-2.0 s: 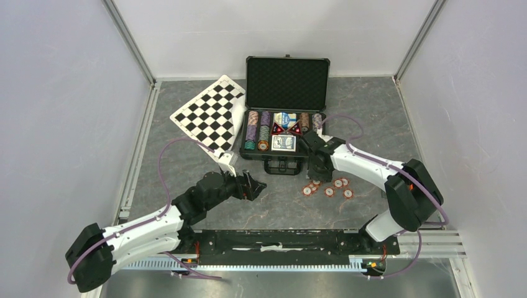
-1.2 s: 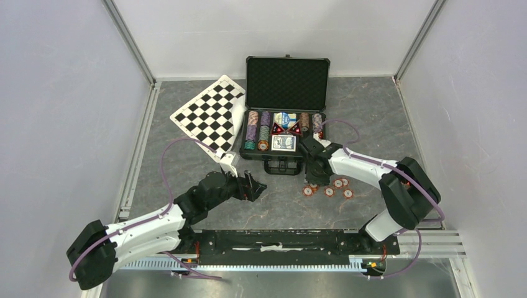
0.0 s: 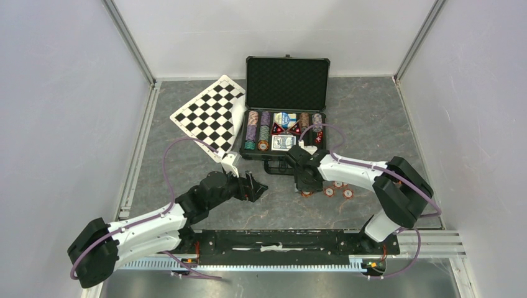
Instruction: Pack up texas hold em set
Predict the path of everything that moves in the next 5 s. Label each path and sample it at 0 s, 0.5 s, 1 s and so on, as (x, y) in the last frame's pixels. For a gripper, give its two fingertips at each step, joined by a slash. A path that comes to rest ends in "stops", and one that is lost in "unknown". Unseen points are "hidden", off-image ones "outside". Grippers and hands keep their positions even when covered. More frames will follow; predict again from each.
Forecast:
robot's right gripper: (301, 191)/(313, 191) (297, 191)/(314, 191) (295, 190)/(313, 194) (296, 190)/(313, 195) (299, 190)/(308, 193) (301, 187)/(310, 189) (310, 183)/(319, 185) (310, 184)/(318, 187) (307, 184)/(318, 188) (314, 183)/(327, 186) (325, 191)/(340, 195)

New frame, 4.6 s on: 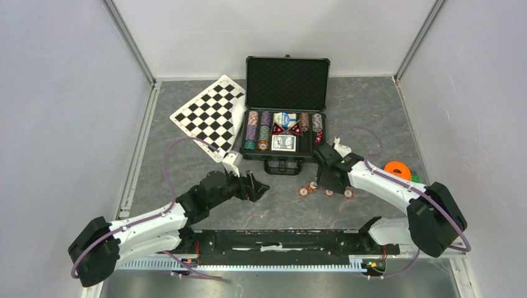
red poker chip: (329, 192) (329, 192) (328, 192) (327, 186) (304, 181) (297, 179) stops
robot's right gripper: (320, 186)/(333, 190) (324, 191)/(339, 195) (325, 189)/(332, 191) (326, 183)/(333, 185) (320, 180)/(325, 181) (325, 176)/(342, 180) (331, 180)/(347, 184) (331, 179)/(343, 182) (332, 179)/(344, 182) (329, 182)/(338, 183) (326, 182)/(334, 183)

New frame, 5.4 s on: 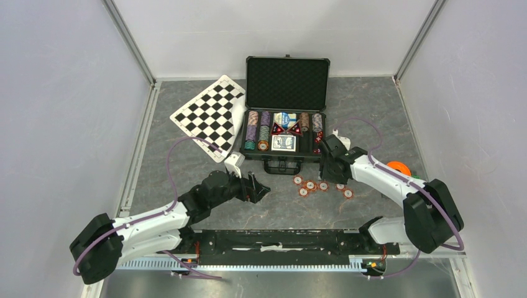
red poker chip: (340, 186) (340, 186) (340, 186) (340, 186) (340, 187) (339, 188) (329, 183) (315, 178) stops
robot's right gripper: (322, 179)/(335, 181) (329, 179)/(345, 182) (333, 182)/(348, 185) (334, 182)/(346, 184) (334, 182)/(346, 184) (335, 184)/(344, 185) (332, 178)/(341, 179) (314, 176)/(327, 176) (310, 174)/(332, 171) (306, 173)/(325, 163) (303, 186)/(318, 177)

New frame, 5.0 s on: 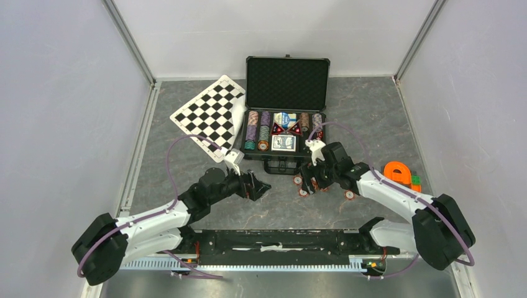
robot's right gripper: (302, 187)/(318, 177) (302, 191)/(315, 181) (304, 189)/(314, 181) (302, 185)/(312, 178) (302, 186)/(314, 181) (307, 186)/(319, 181) (301, 185)/(313, 180) (307, 185)/(319, 179) (316, 182)/(333, 178) (341, 190)/(357, 192) (344, 195)/(355, 197)

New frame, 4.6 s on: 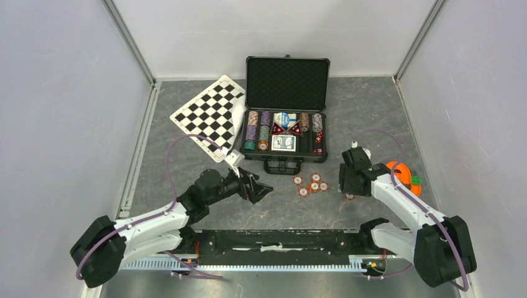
red poker chip: (349, 194) (349, 194) (349, 194) (349, 194) (349, 194) (350, 195) (352, 193) (344, 186) (327, 182) (353, 188) (371, 192)
robot's right gripper: (342, 191)/(357, 193) (344, 195)/(355, 197) (345, 194)/(356, 196) (347, 193)/(356, 195) (345, 191)/(359, 194) (344, 193)/(358, 196) (346, 194)/(356, 195) (343, 183)/(352, 184) (322, 180)/(330, 180) (311, 184)/(318, 184) (323, 173)/(338, 174)

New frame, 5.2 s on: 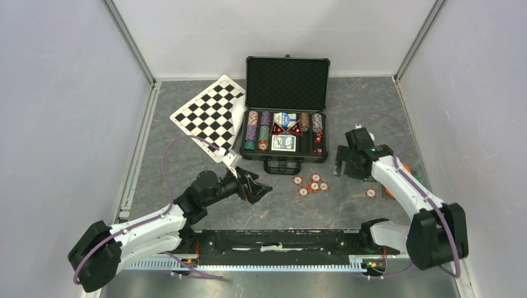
red poker chip: (371, 193) (370, 193) (369, 193) (368, 193) (367, 192) (352, 190) (331, 182) (314, 180) stops
robot's right gripper: (338, 174)/(361, 179) (358, 188)/(379, 196) (358, 190)/(375, 197) (361, 188)/(374, 194) (362, 189)/(371, 193) (351, 186)/(358, 190) (325, 178)/(333, 181) (309, 177)/(318, 178) (310, 180)/(319, 181) (306, 183)/(321, 184) (305, 184)/(322, 186)

